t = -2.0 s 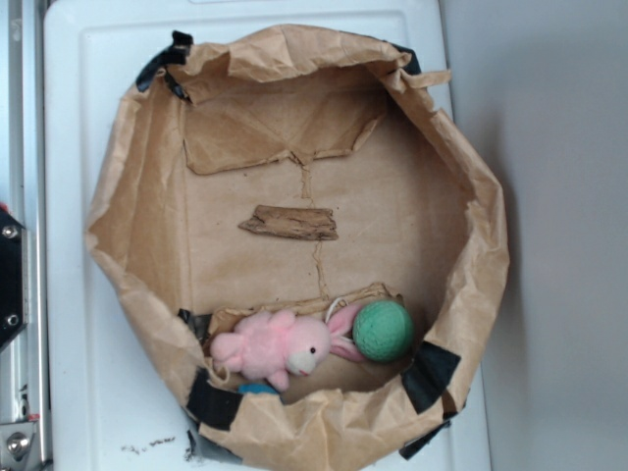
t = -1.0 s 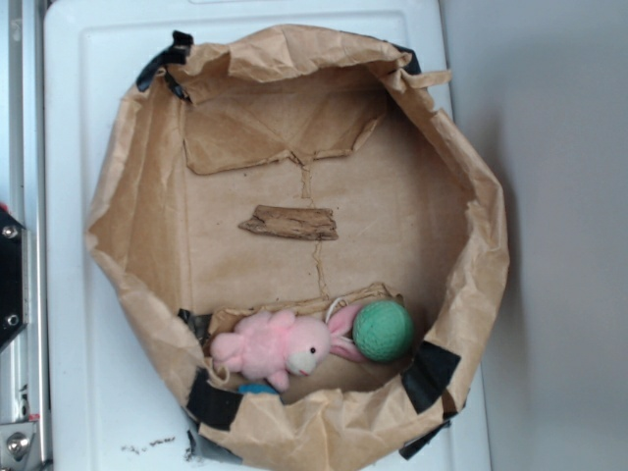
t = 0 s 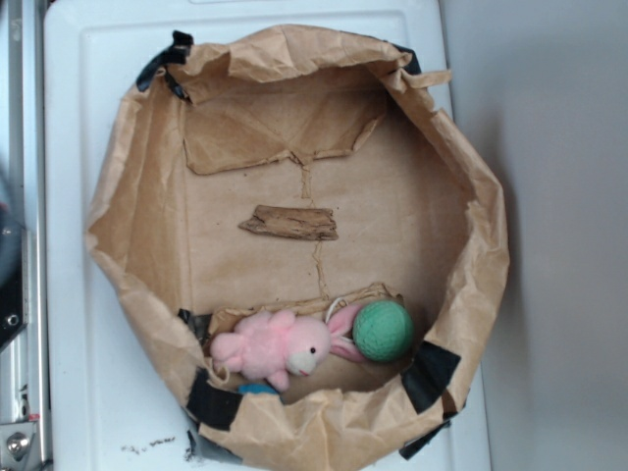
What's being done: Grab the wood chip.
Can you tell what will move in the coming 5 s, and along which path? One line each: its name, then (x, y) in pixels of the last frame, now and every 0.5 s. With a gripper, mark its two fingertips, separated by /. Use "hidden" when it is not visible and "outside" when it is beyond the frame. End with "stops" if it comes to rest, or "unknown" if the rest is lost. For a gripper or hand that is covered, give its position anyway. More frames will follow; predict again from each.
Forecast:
brown wood chip: (290, 223) (290, 223) (290, 223) (290, 223) (290, 223) (290, 223) (290, 223) (289, 223) (281, 225) stops
black robot gripper: outside (98, 93)/(57, 221) (151, 162)/(113, 280) (172, 190)/(138, 302) (177, 196)/(142, 306) (227, 186)/(197, 291) (307, 183)/(286, 281) (351, 194)/(331, 283) (352, 191)/(332, 277) (356, 177)/(334, 270) (358, 103)/(332, 218)

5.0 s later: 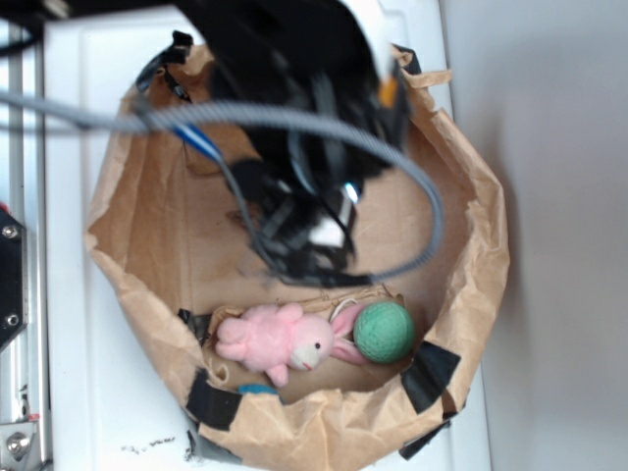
brown wood chip: (278, 226) (278, 226) (278, 226) (278, 226) hidden (278, 226) (278, 226) (278, 226) (278, 226) (284, 221) (318, 195)
pink plush bunny: (283, 341) (283, 341) (283, 341) (282, 344) (280, 357) stops
black robot gripper: (358, 103)/(332, 218) (280, 121)/(245, 234) (250, 132)/(211, 238) (312, 158)/(274, 256) (309, 190)/(265, 289) (278, 201)/(239, 288) (282, 218)/(248, 287) (287, 190)/(259, 265) (287, 174)/(254, 257) (296, 158)/(260, 245) (336, 137)/(308, 220)

